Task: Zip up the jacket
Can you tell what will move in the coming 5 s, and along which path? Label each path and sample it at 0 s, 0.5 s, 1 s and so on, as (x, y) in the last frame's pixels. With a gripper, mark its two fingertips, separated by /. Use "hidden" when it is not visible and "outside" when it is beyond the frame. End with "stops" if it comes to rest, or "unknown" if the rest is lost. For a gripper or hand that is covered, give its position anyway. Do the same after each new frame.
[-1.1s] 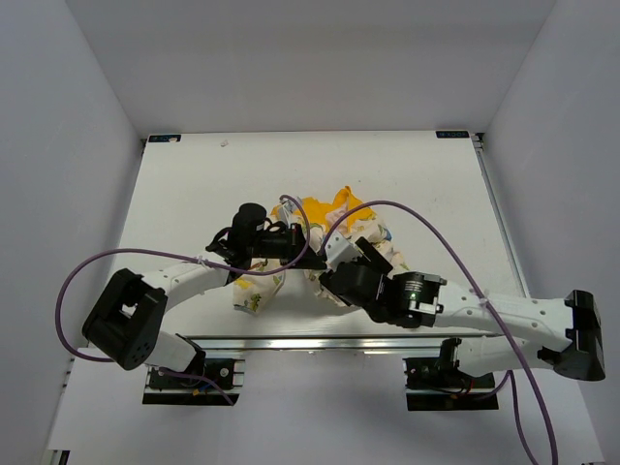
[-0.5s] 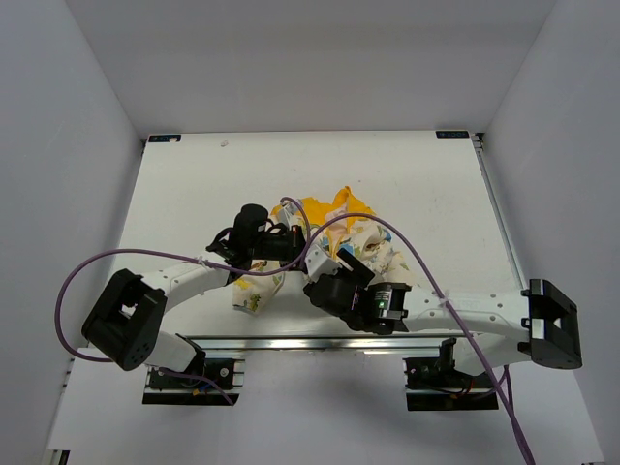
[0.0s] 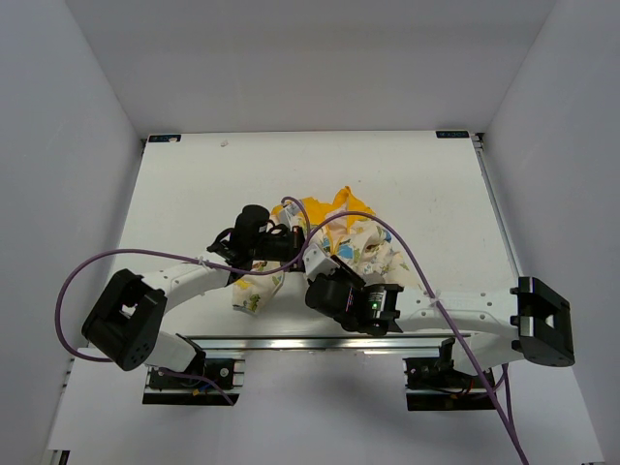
cream printed jacket with yellow top: (327, 252) (327, 252) (327, 253) (327, 254) (327, 255) (327, 256) (328, 256) (329, 257) (332, 266) (333, 279) (320, 287)
robot's left gripper: (327, 270)/(327, 270) (328, 269)/(328, 269) (328, 274)/(328, 274) (327, 274)/(327, 274) (326, 279)/(326, 279) (325, 279)/(325, 279) (325, 278)/(325, 278) (325, 272)/(325, 272) (313, 298)/(313, 298) (302, 314)/(302, 314) (294, 331)/(297, 330)
robot's right gripper: (334, 277)/(343, 268) (338, 271)/(338, 271) (339, 269)/(339, 269) (338, 261)/(338, 261) (333, 273)/(333, 273) (332, 278)/(334, 275) (337, 270)/(337, 270) (345, 251)/(345, 251) (356, 223)/(356, 223) (357, 202)/(357, 202) (385, 155)/(385, 155)

